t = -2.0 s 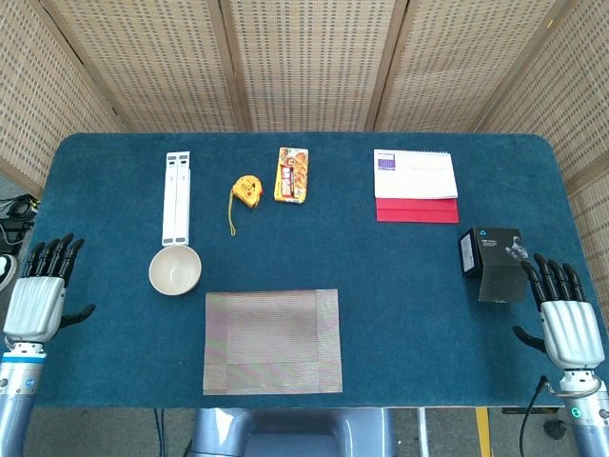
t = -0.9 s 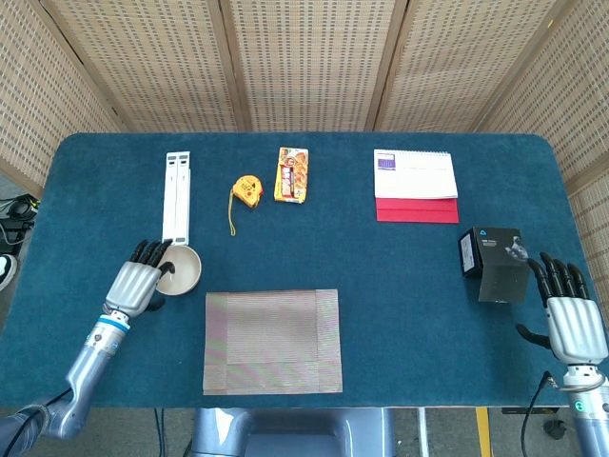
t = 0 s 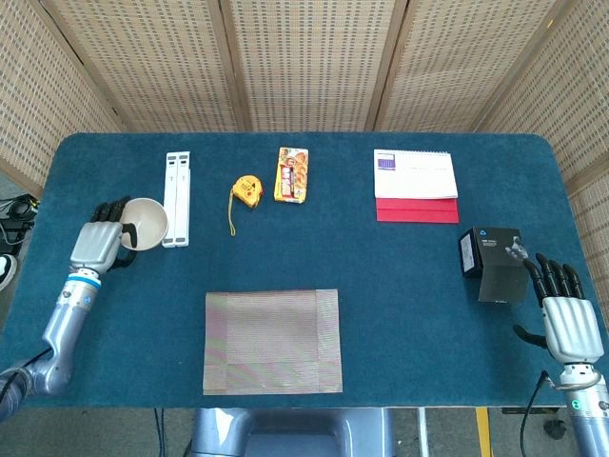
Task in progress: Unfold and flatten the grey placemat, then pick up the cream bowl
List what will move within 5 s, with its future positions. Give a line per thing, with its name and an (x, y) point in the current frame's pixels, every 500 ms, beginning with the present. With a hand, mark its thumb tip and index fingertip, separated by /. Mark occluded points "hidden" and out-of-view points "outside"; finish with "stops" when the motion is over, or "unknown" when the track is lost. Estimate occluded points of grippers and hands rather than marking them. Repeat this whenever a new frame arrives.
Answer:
cream bowl: (142, 224) (120, 216) (110, 228) stops
left robot hand: (134, 251)/(134, 245) (116, 242)/(114, 235) (119, 250)/(110, 202) (133, 269)/(140, 223) (188, 350)/(208, 329) (188, 377)/(210, 358) (193, 385)/(215, 367) (200, 388)/(221, 370) (206, 383)/(223, 371) (209, 378)/(217, 375) (216, 365)/(220, 366)

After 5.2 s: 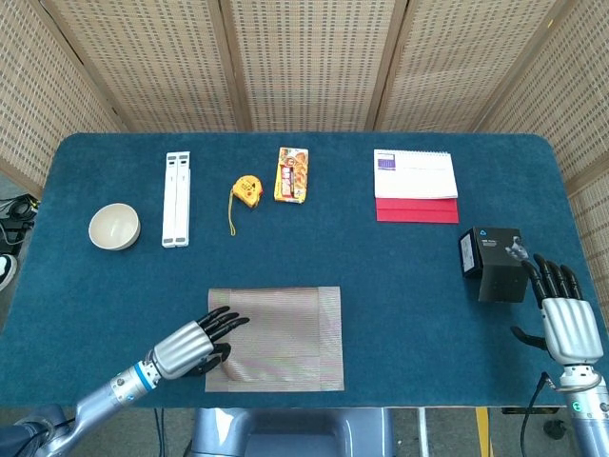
grey placemat: (275, 339) (273, 336) (272, 308) (272, 292) stops
left robot hand: (220, 359)/(224, 359) (234, 276)/(238, 272) (223, 222)/(225, 206) (205, 212)/(204, 165) (163, 239)/(161, 171) (112, 288)/(110, 219) (105, 297)/(104, 228) (108, 296)/(107, 228) stops
right robot hand: (512, 328)/(522, 262) (511, 329)/(521, 263) (512, 329)/(521, 262) (510, 330)/(519, 263) (500, 333)/(503, 268) (461, 348)/(443, 295) (397, 372)/(356, 341) (354, 375)/(321, 357) (330, 380)/(299, 367) (324, 378)/(293, 363) (320, 375)/(286, 357)

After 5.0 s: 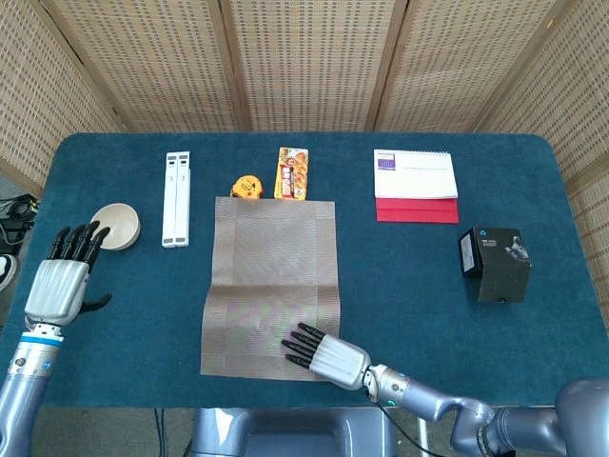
grey placemat: (272, 289) (272, 288) (272, 285) (276, 289) (294, 294) (319, 290) (324, 285) stops
left robot hand: (110, 295)/(109, 228) (110, 295)/(109, 228) (111, 296)/(110, 229) (111, 297)/(110, 229) (111, 297)/(110, 229) (113, 297)/(113, 230) (126, 298)/(133, 233) (166, 304)/(190, 249) (205, 322)/(244, 278) (214, 329)/(255, 288) (222, 326)/(262, 287)
right robot hand: (320, 375)/(286, 357) (318, 372)/(284, 353) (313, 368)/(294, 352) (323, 363)/(313, 350) (359, 337)/(351, 327) (393, 288)/(385, 278) (402, 265)/(381, 242) (443, 284)/(419, 233) (479, 315)/(476, 248) (477, 318)/(478, 250) (474, 317)/(477, 252)

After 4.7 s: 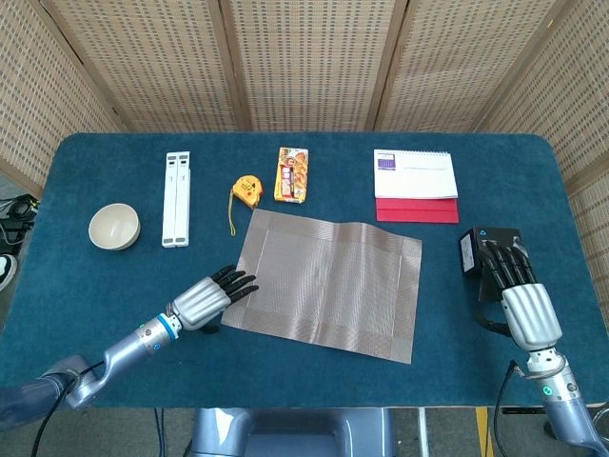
grey placemat: (324, 285) (324, 285) (325, 285) (325, 286) (325, 286) (324, 288) (308, 300) (292, 310) (286, 312) stops
left robot hand: (218, 328)/(258, 288) (225, 324)/(264, 287) (231, 322)/(269, 287) (233, 318)/(265, 290) (236, 315)/(246, 306) (230, 324)/(242, 313) (215, 351)/(226, 342) (201, 368)/(210, 361) (194, 368)/(204, 360) (181, 352)/(209, 307) (141, 291)/(151, 227)
right robot hand: (476, 317)/(478, 250) (473, 317)/(476, 253) (471, 319)/(472, 255) (469, 320)/(469, 256) (466, 322)/(467, 258) (466, 322)/(466, 259) stops

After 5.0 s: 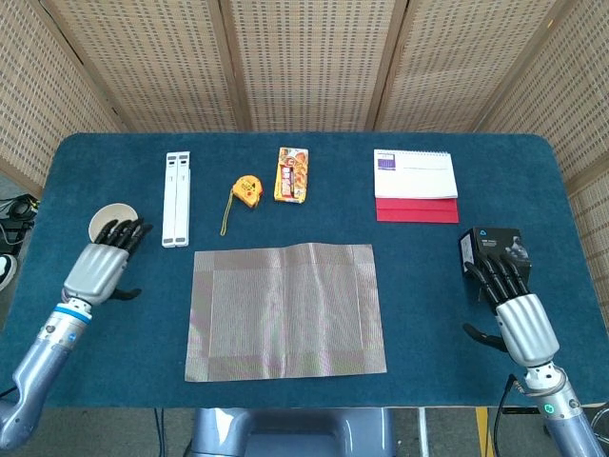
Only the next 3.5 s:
cream bowl: (114, 227) (114, 227) (114, 226) (115, 220) (152, 229) (236, 274) (272, 301) (272, 308)
left robot hand: (141, 291)/(151, 227) (118, 267)/(120, 222) (117, 252)/(116, 233) (118, 247)/(115, 239) (147, 258)/(147, 251) (217, 297)/(222, 290) (247, 322)/(265, 306) (240, 330)/(289, 289)

